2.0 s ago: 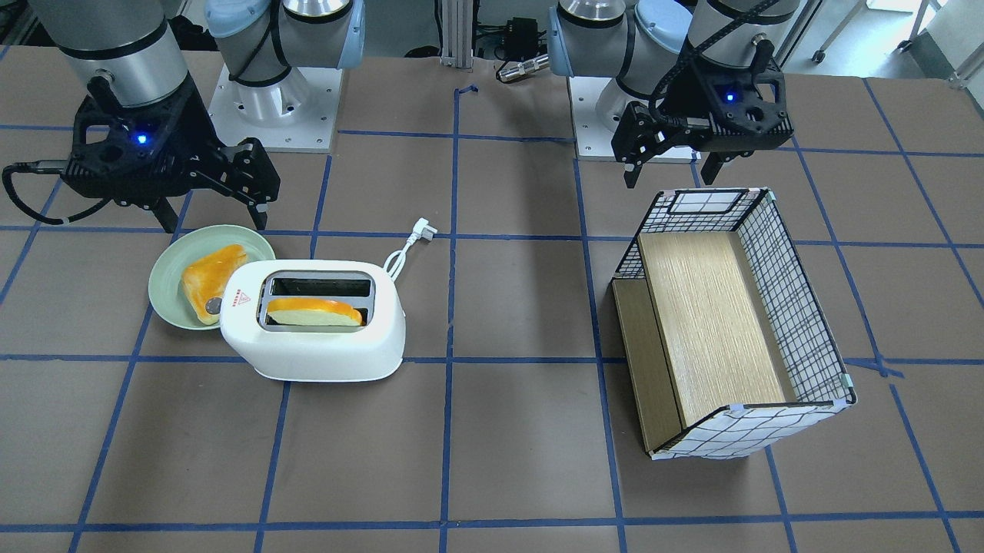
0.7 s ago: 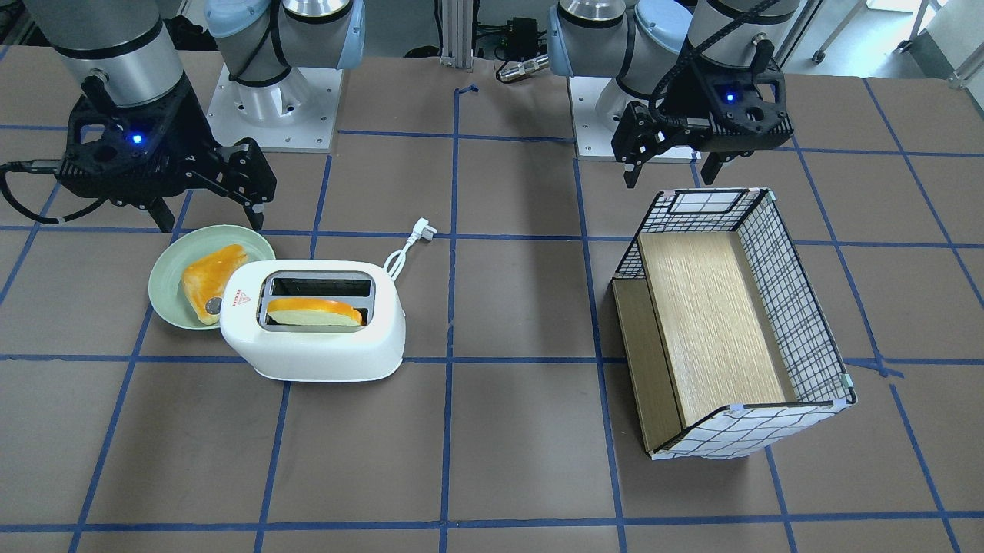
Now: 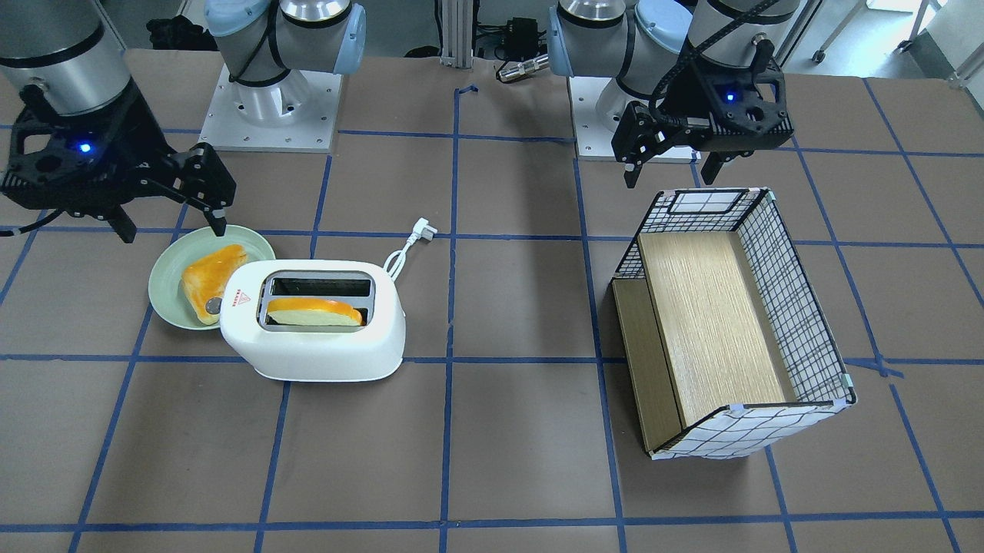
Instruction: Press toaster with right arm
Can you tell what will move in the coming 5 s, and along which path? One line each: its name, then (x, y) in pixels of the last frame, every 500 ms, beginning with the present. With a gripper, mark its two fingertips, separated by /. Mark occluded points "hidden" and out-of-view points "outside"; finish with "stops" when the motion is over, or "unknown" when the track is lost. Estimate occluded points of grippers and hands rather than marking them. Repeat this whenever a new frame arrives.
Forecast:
robot's right gripper: (219, 230)/(135, 236) (157, 261)/(100, 279) (146, 311)/(145, 311) (168, 322)/(167, 322) (182, 299)/(182, 299) (190, 285)/(190, 285) (196, 296)/(196, 296) (204, 302)/(204, 302) (216, 304)/(216, 305) stops

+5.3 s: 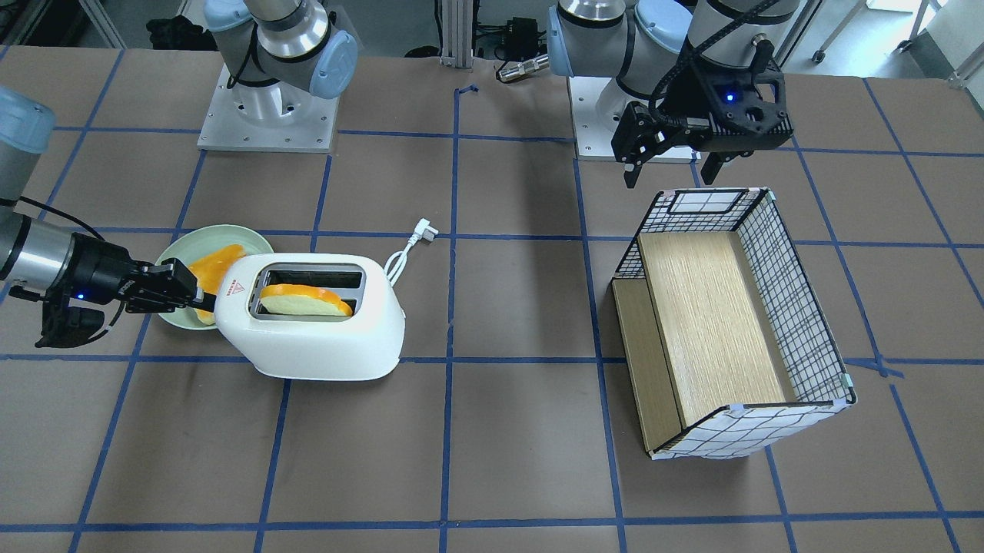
bread slice with orange crust: (304, 304) (293, 306) (282, 307) (293, 315) (309, 324) stops
robot's right gripper: (216, 305)/(216, 305) (215, 306)/(215, 306) (217, 306)/(217, 306) (218, 307)/(218, 307) (219, 307)/(219, 307) (193, 290)/(192, 290) (132, 242)/(102, 244) (97, 210)/(23, 201) (167, 214)/(95, 195) (237, 221)/(162, 203) (262, 214)/(178, 210)

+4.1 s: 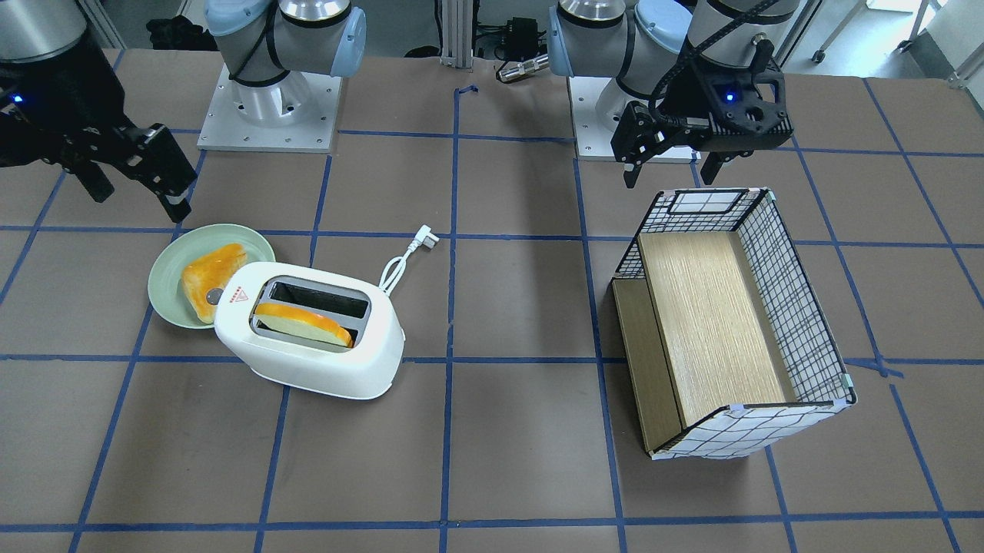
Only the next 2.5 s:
robot's right gripper: (177, 216)/(105, 196) (244, 220)/(168, 203) (261, 214)/(175, 211) (245, 217)/(158, 216) (236, 213)/(149, 211) (238, 204)/(153, 200)

